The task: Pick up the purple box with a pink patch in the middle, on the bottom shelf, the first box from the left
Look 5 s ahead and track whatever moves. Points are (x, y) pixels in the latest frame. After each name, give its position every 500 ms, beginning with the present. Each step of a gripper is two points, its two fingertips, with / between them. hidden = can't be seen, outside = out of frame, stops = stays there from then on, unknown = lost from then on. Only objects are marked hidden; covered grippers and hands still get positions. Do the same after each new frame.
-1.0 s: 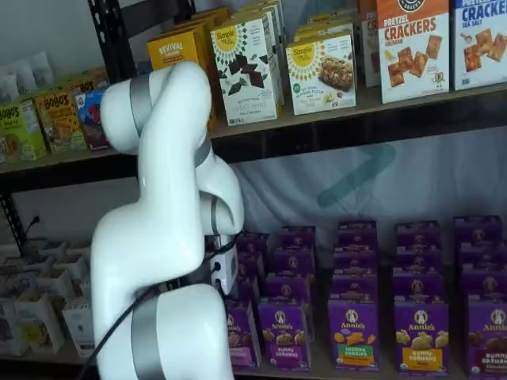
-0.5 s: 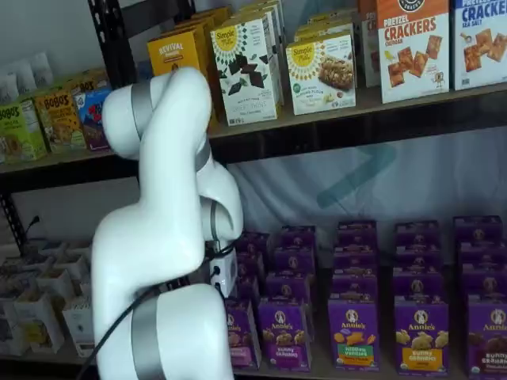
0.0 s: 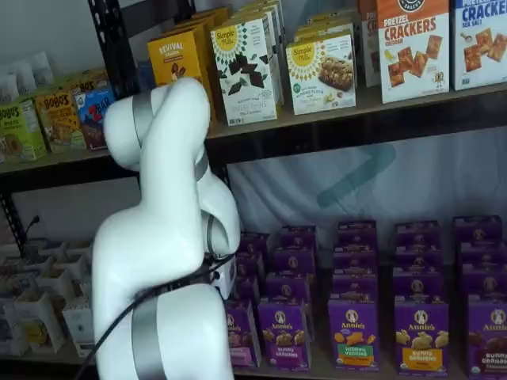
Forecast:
gripper: (223, 318)/(232, 292) (228, 316)/(237, 291) (233, 322)/(241, 298) (233, 327)/(241, 304) (233, 328)/(240, 303) (232, 331)/(239, 306) (231, 330)/(237, 311) (230, 330)/(236, 312) (231, 329)/(235, 314) stops

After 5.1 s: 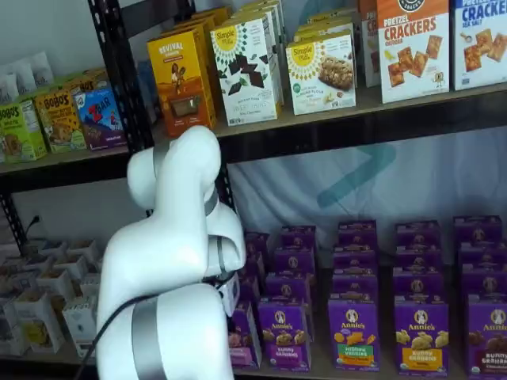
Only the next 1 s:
purple box with pink patch: (237, 334) (232, 337) (228, 340)
gripper: (232, 327)/(235, 317) (228, 329)/(231, 319) (221, 330)/(224, 320)

